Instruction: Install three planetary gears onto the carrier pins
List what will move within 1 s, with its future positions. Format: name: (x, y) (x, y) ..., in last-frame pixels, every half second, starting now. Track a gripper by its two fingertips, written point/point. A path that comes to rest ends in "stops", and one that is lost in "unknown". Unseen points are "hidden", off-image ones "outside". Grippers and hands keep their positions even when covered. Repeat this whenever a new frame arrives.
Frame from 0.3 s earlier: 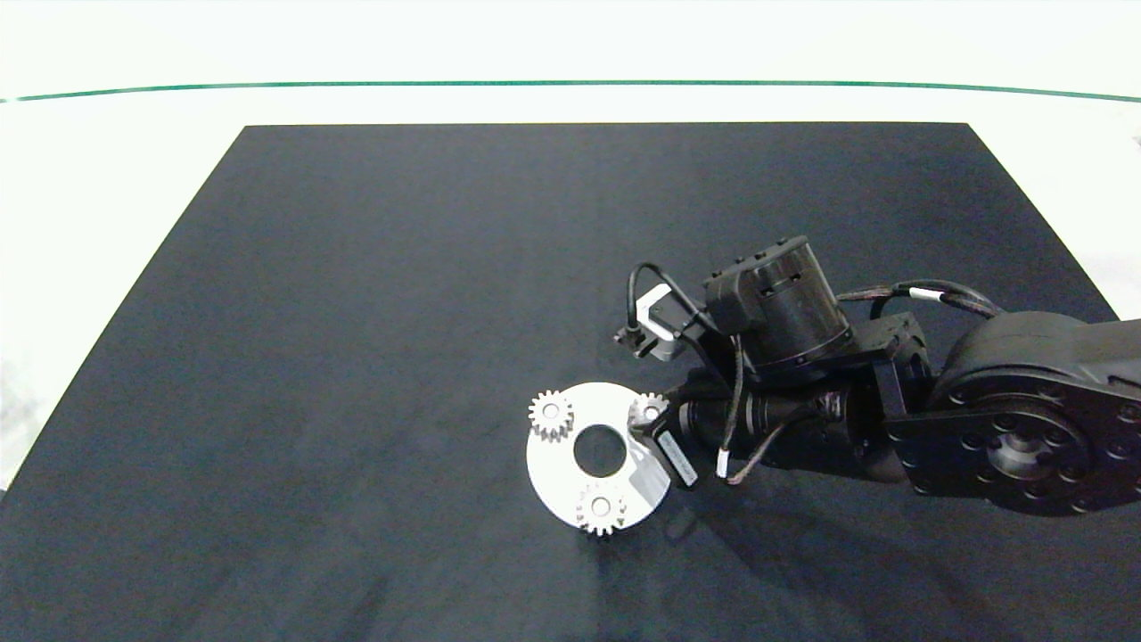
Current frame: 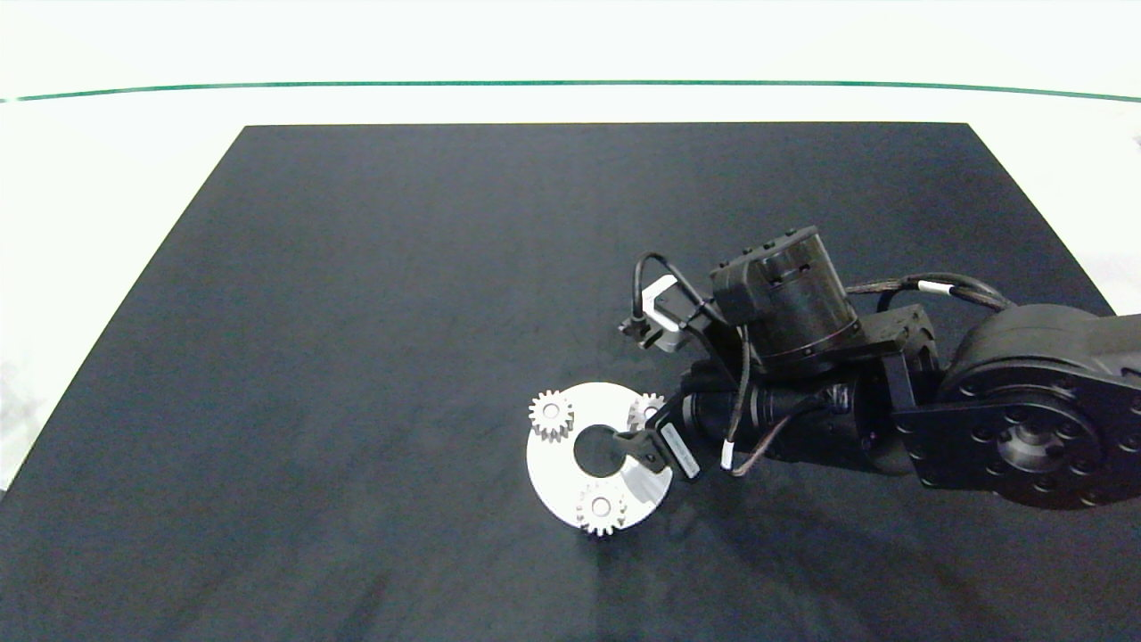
robot's right gripper: (616, 436)/(686, 372) (658, 396)/(741, 336) (851, 323)/(969, 282)

